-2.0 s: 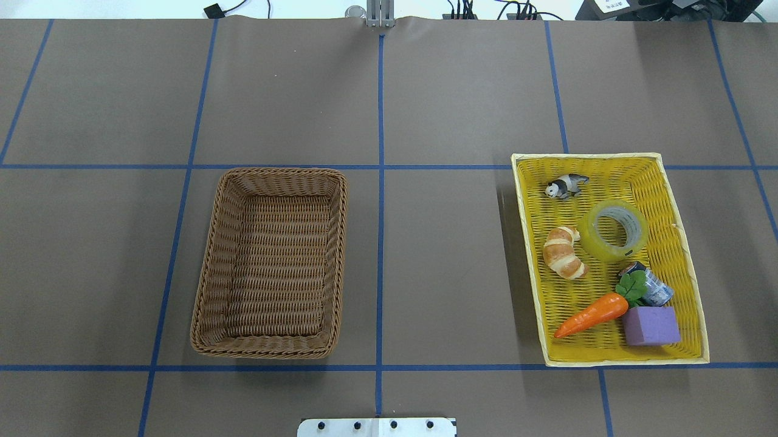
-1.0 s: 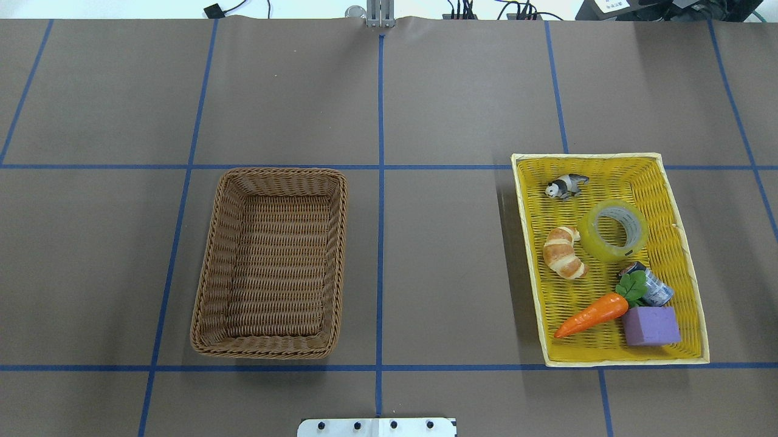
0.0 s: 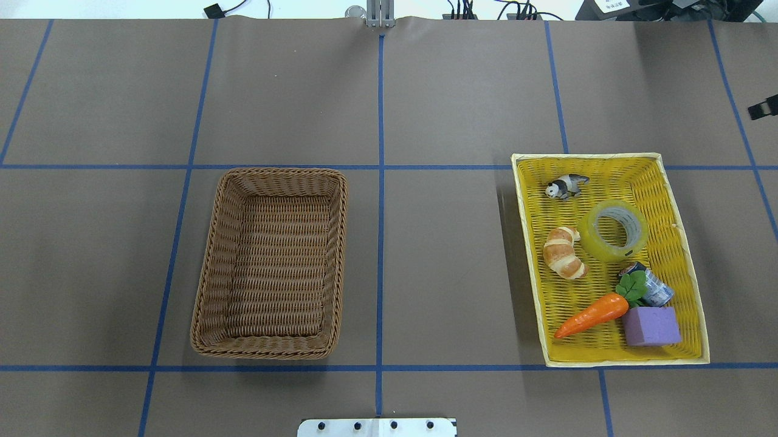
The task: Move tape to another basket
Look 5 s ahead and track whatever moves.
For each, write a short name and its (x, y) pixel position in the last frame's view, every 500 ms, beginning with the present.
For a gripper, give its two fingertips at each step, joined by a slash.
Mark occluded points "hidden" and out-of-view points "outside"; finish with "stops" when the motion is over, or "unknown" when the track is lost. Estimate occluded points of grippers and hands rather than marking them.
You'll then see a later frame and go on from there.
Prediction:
yellow tape roll: (614, 231) (614, 231) (614, 231) (612, 234) (609, 236) (592, 200) (571, 155) (533, 124) (456, 123) (380, 122) (340, 124)
robot's left gripper: outside outside outside outside outside outside outside outside (64, 65)/(95, 64) (178, 95)/(198, 87) (242, 119)/(261, 112)
robot's right gripper: (749, 115)/outside (636, 146)/(672, 127) (611, 187)/(645, 165) (617, 219)/(648, 196) (622, 226)/(637, 214) (622, 210)/(630, 204) (624, 151)/(633, 146) (546, 116)/(556, 113) (459, 124)/(470, 122) (397, 124)/(408, 123) (347, 117)/(358, 117)

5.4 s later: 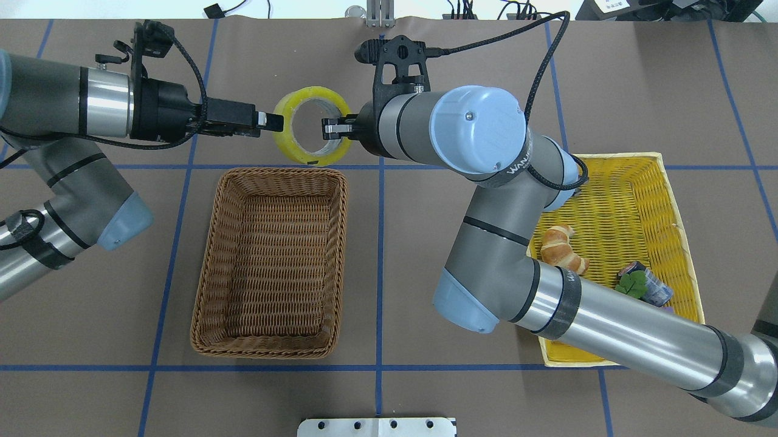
yellow tape roll: (312, 126) (307, 132) (302, 133) (300, 135) (295, 140) (290, 164) (284, 192) (278, 219) (260, 224) (254, 226) (254, 226)
robot's left gripper: (260, 129)/(279, 123) (262, 132)/(282, 126) (268, 137)/(286, 132) (276, 139)/(287, 136) (271, 143)/(282, 140) (257, 166)/(268, 159) (279, 207)/(290, 200) (257, 223)/(269, 220) (228, 223)/(246, 221) (164, 152)/(181, 145) (42, 71)/(68, 69)
robot's right gripper: (335, 126)/(347, 125) (330, 131)/(342, 130) (325, 132)/(337, 131) (316, 137)/(346, 135) (342, 124)/(393, 122) (466, 83)/(515, 77) (606, 75)/(653, 59) (659, 83)/(705, 64) (677, 85)/(723, 67) (727, 94)/(773, 76) outside

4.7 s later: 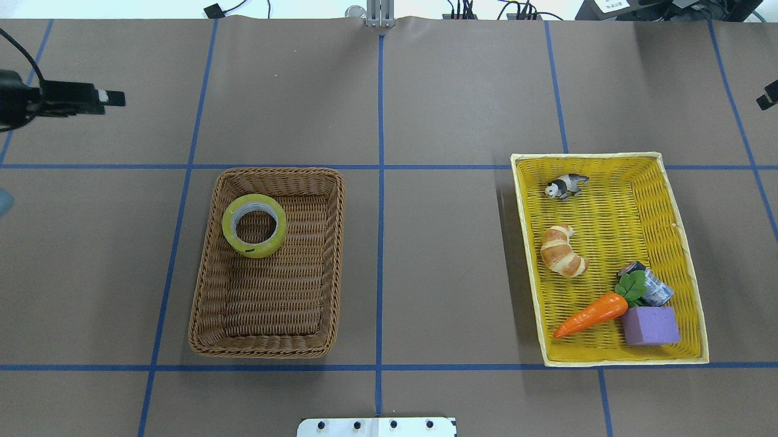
robot's left gripper: (104, 107)/(122, 99) outside/(20, 66) outside outside outside outside outside outside outside stops
robot's right gripper: (763, 106)/outside outside outside outside outside stops

